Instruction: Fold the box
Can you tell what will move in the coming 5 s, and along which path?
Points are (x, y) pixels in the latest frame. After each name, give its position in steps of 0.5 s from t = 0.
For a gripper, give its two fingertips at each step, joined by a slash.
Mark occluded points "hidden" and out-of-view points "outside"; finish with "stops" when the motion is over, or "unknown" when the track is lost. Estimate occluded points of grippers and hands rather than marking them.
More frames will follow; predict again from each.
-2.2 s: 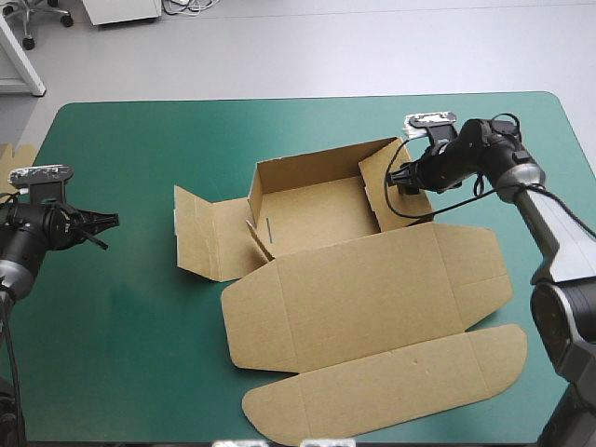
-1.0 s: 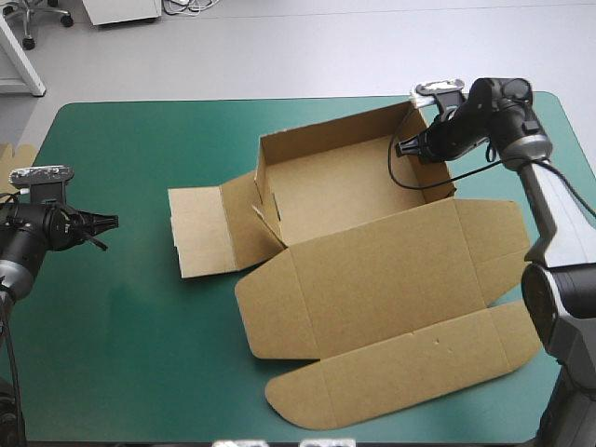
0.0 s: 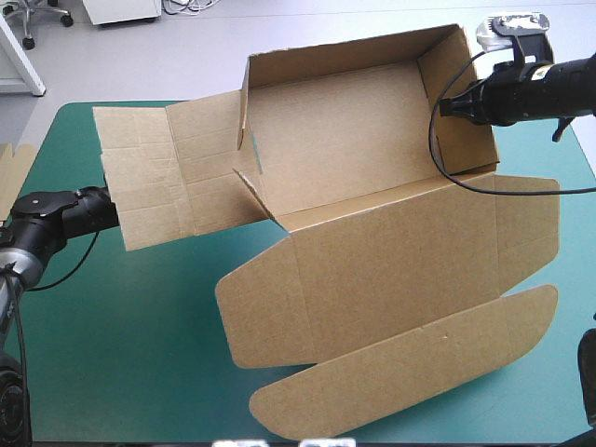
brown cardboard box: (352, 224) (372, 226) (382, 228) (381, 228) (379, 226) (376, 224) (373, 222) (364, 220) (358, 218) (353, 222) (345, 240)
left gripper: (170, 196)/(170, 200) (245, 166)/(246, 172) (247, 145)/(248, 152) (260, 141)/(260, 147) (265, 137)/(266, 144) (269, 133)/(269, 140) (269, 129)/(269, 137) (262, 116)/(261, 124) (214, 113)/(214, 121) (36, 164)/(39, 170) (135, 197)/(137, 202)
right gripper: (455, 115)/(465, 112) (451, 119)/(460, 116) (448, 123)/(457, 120) (447, 123)/(456, 120) (446, 123)/(456, 121) (445, 124)/(455, 122) (443, 124)/(453, 122) (440, 123)/(449, 122) (438, 124)/(447, 123) (439, 127)/(448, 126) (421, 137)/(431, 135)

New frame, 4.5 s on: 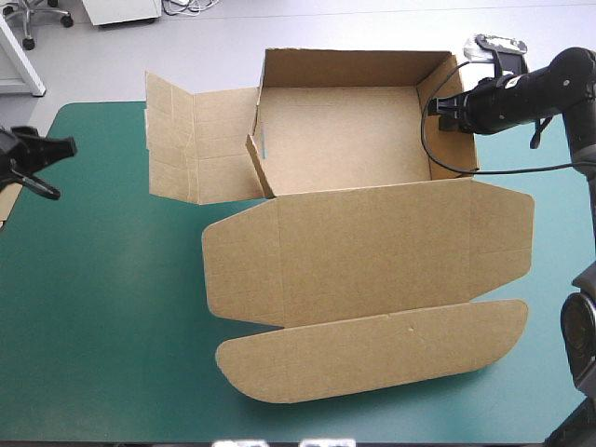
brown cardboard box: (354, 221) (345, 239) (346, 247) (359, 243) (364, 240) (362, 239) (357, 240) (349, 242) (337, 244) (326, 251) (323, 254)
left gripper: (30, 162)/(34, 168) (129, 195)/(131, 200) (201, 203)/(202, 208) (224, 172)/(225, 177) (243, 151)/(244, 157) (259, 150)/(260, 157) (270, 151)/(270, 158) (275, 153)/(273, 160) (269, 155)/(266, 162) (250, 163)/(258, 166) (248, 167)/(258, 169)
right gripper: (440, 127)/(449, 126) (422, 137)/(432, 134) (414, 142)/(424, 140) (420, 142)/(430, 139) (422, 142)/(431, 139) (421, 142)/(430, 139) (419, 144)/(428, 143) (415, 151)/(424, 150) (408, 156)/(417, 156) (401, 164)/(409, 164) (398, 169)/(406, 169)

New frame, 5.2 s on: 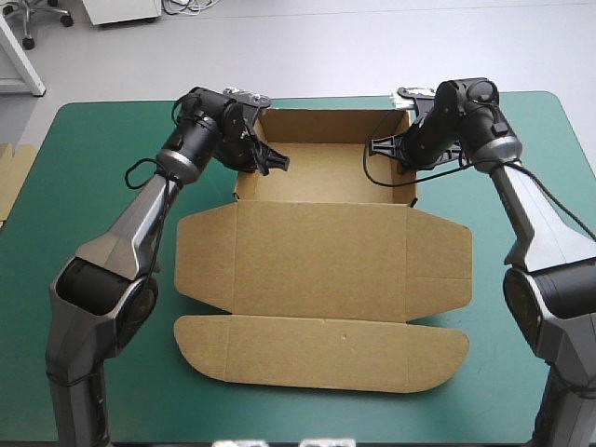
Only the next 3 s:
brown cardboard box: (323, 255) (322, 261) (320, 272) (316, 272) (312, 272) (308, 273) (304, 274)
left gripper: (250, 168)/(259, 170) (252, 178)/(260, 180) (253, 189)/(262, 192) (248, 189)/(257, 191) (243, 188)/(253, 190) (230, 182)/(251, 184) (216, 174)/(250, 177)
right gripper: (398, 170)/(406, 170) (394, 177)/(402, 176) (387, 188)/(396, 187) (384, 190)/(393, 189) (380, 191)/(389, 190) (376, 187)/(393, 184) (372, 182)/(399, 177)

